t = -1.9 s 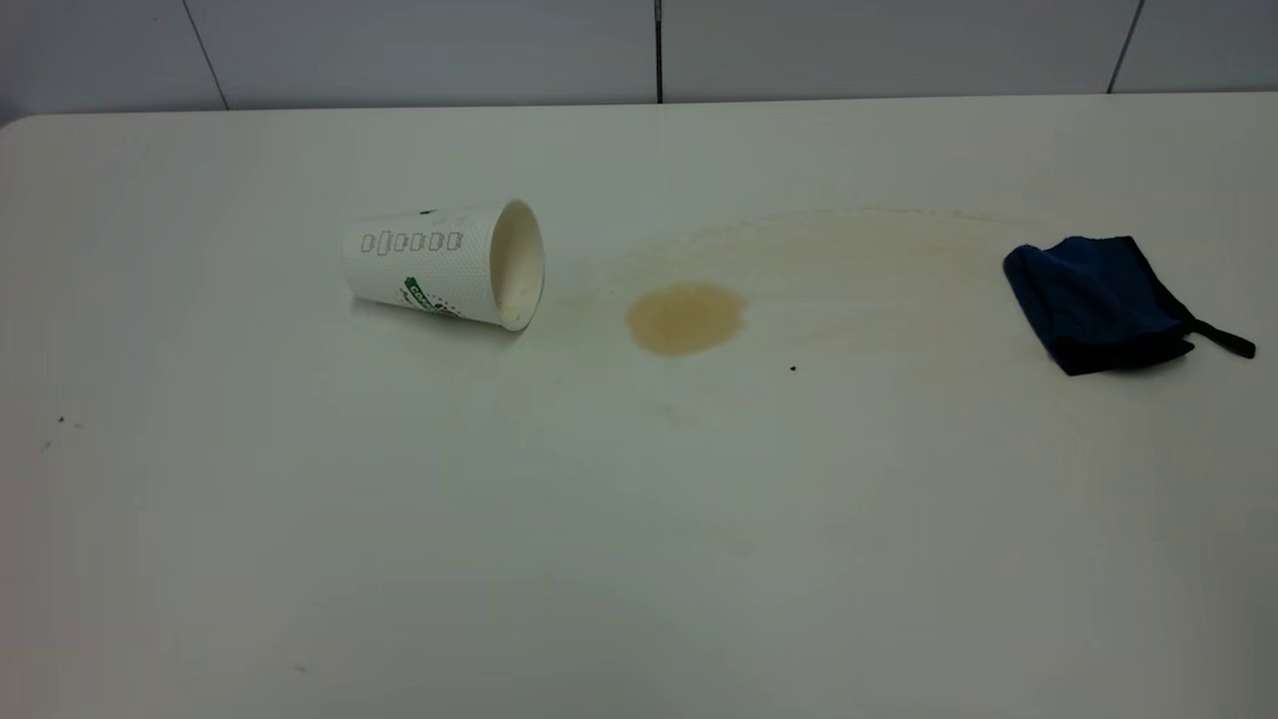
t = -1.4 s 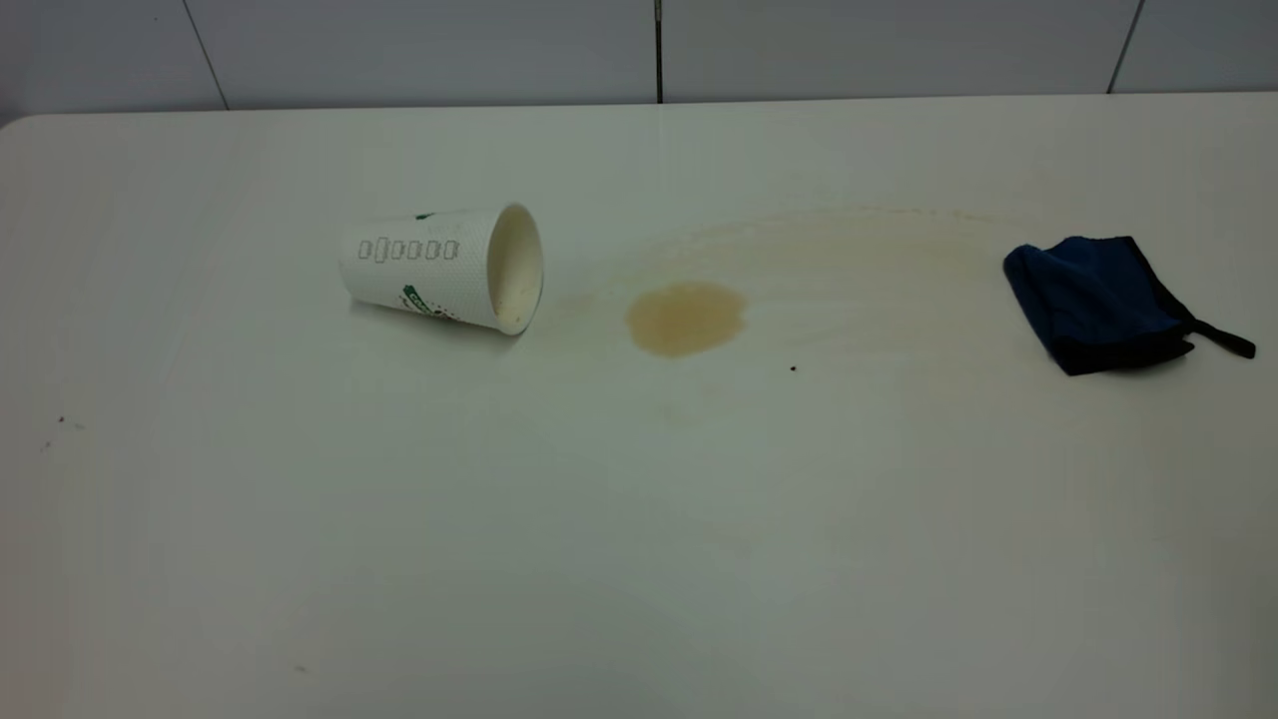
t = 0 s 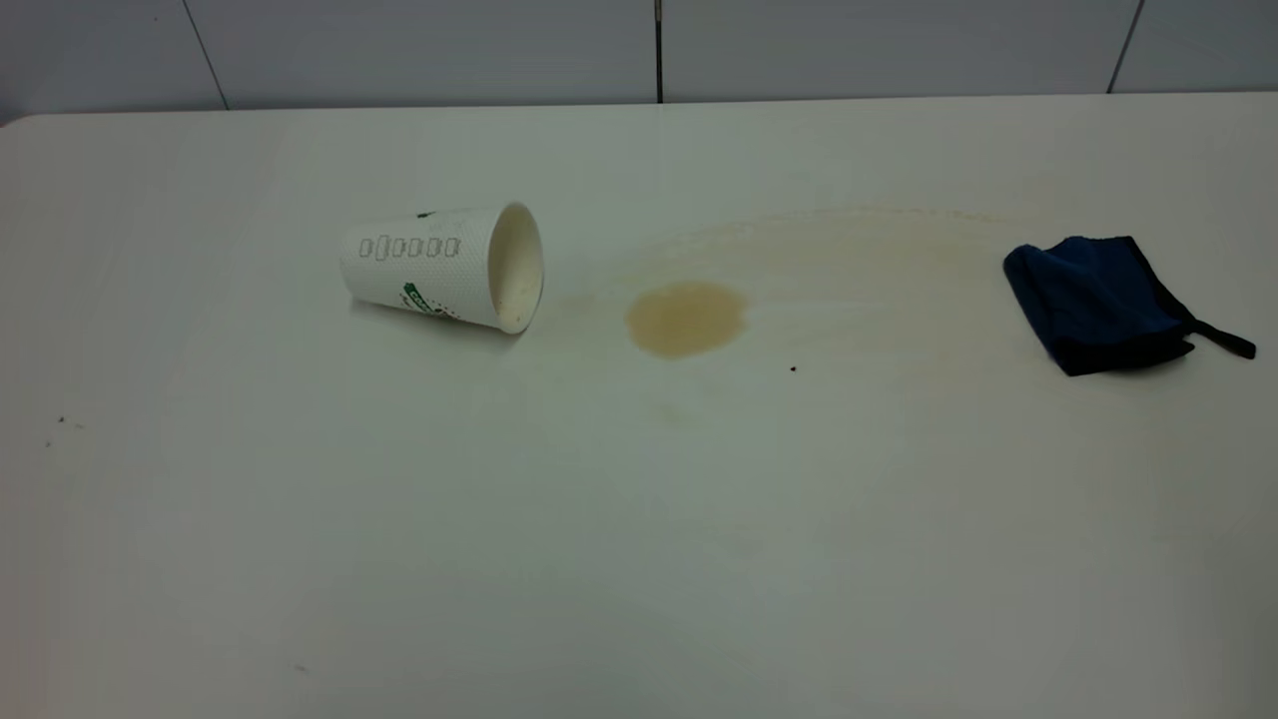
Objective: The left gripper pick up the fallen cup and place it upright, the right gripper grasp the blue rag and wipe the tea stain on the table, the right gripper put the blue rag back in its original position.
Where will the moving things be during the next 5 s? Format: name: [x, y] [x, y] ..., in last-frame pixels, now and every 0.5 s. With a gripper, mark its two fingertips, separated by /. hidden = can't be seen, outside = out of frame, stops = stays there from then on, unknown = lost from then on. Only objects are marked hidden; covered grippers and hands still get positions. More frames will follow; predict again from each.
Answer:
white paper cup: [445, 266] [445, 266] [445, 266] [445, 266] [445, 266] [445, 266] [445, 266] [445, 266] [401, 255] [392, 231] [413, 186]
robot's left gripper: outside outside outside outside [324, 69]/[418, 149] [431, 131]/[510, 201] [457, 176]/[527, 241] [460, 178]/[514, 237] [444, 181]/[456, 196] [435, 167]/[436, 169] [429, 25]/[432, 27]

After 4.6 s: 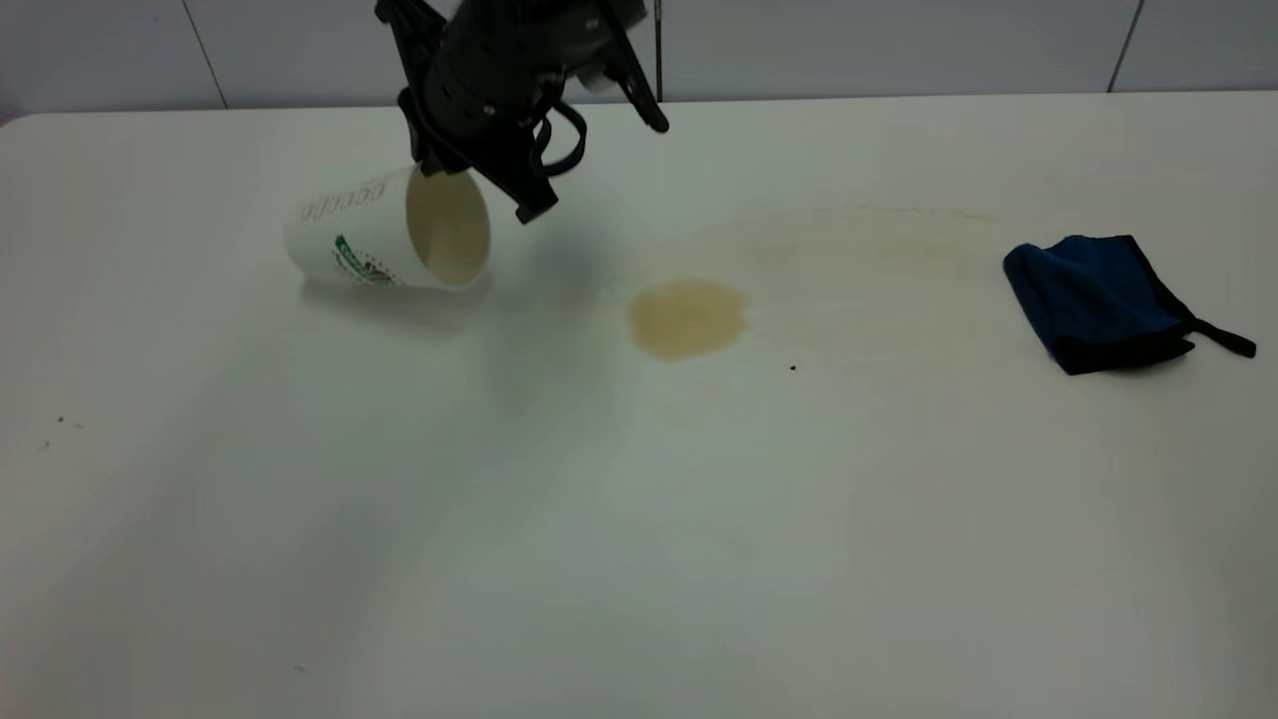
white paper cup: [391, 228] [416, 180] [442, 148] [469, 163] [496, 179] [513, 193] stops
robot's left gripper: [436, 150]/[437, 153] [427, 27]/[430, 29] [418, 20]/[420, 21] [453, 52]/[455, 52] [477, 101]/[479, 101] [465, 106]/[489, 105] [418, 8]/[475, 13] outside outside outside outside

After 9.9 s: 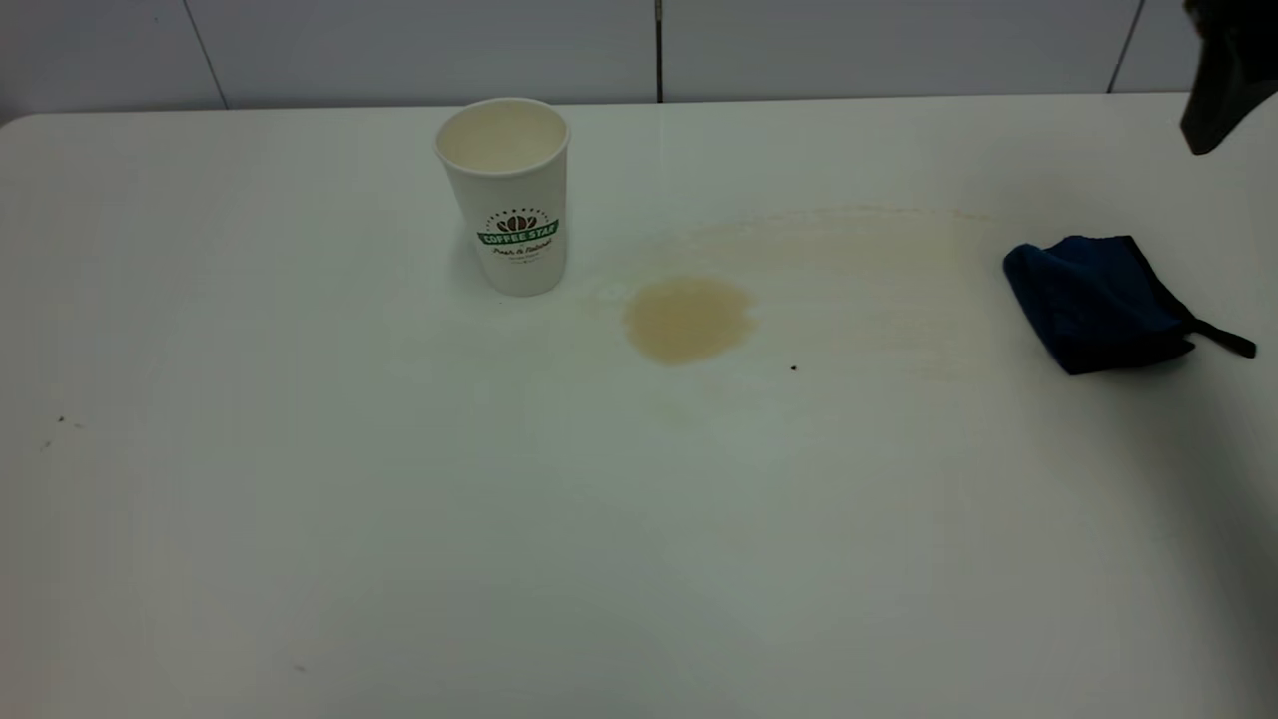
blue rag: [1104, 304] [1104, 304] [1104, 304] [1103, 306] [1030, 320] [850, 352] [677, 395] [638, 360] [799, 267] [906, 229] [752, 271]
robot's right gripper: [1203, 126]/outside [1103, 200]/[1206, 189] [1050, 252]/[1139, 245] [1064, 287]/[1145, 285] [1067, 297]/[1075, 297] [829, 330]/[835, 328] [630, 391]/[637, 388] [614, 344]/[620, 341] [762, 258]/[769, 256] [913, 218]/[920, 217] [727, 254]/[735, 251]

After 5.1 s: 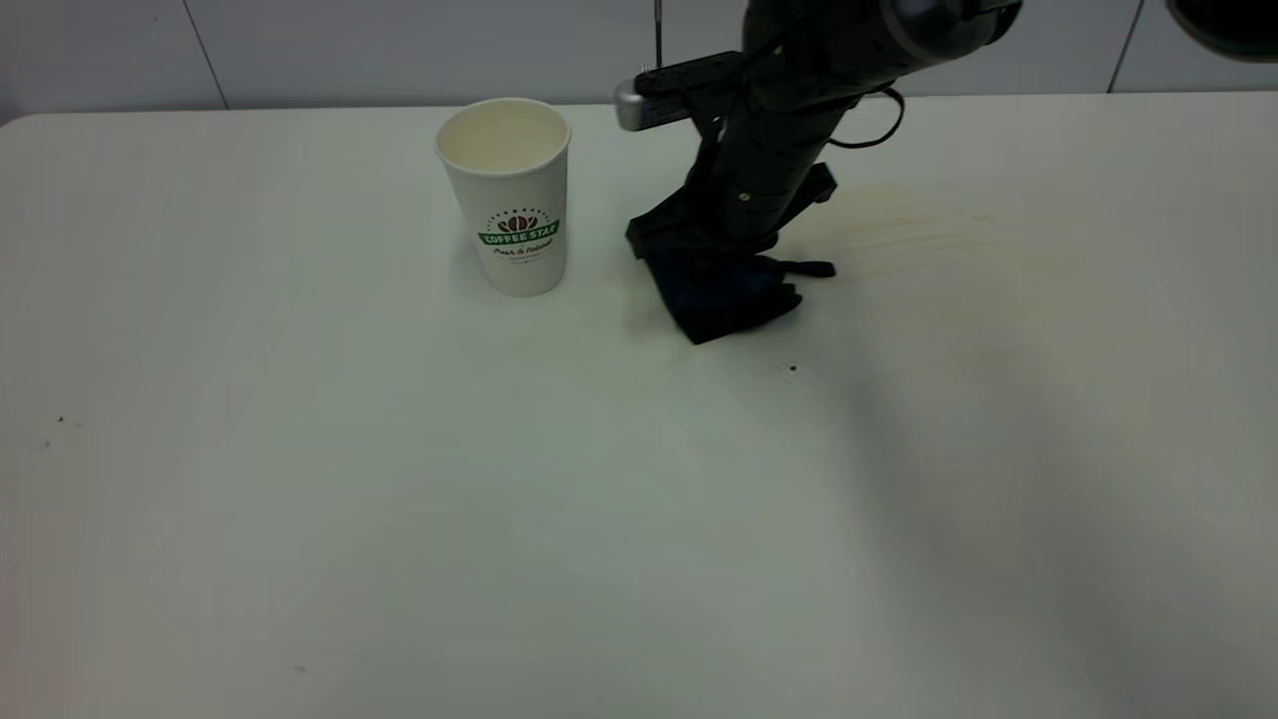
blue rag: [719, 280] [703, 352] [858, 308] [921, 257] [750, 284] [671, 334] [887, 298] [1050, 276] [1072, 282] stops
robot's right gripper: [697, 268]/[706, 265] [688, 348]/[697, 344] [859, 296]/[868, 295] [944, 230]/[954, 228] [724, 270]/[733, 269] [637, 320]/[647, 319] [889, 269]/[899, 270] [1057, 260]/[1100, 261] [1112, 132]/[1216, 127] outside outside

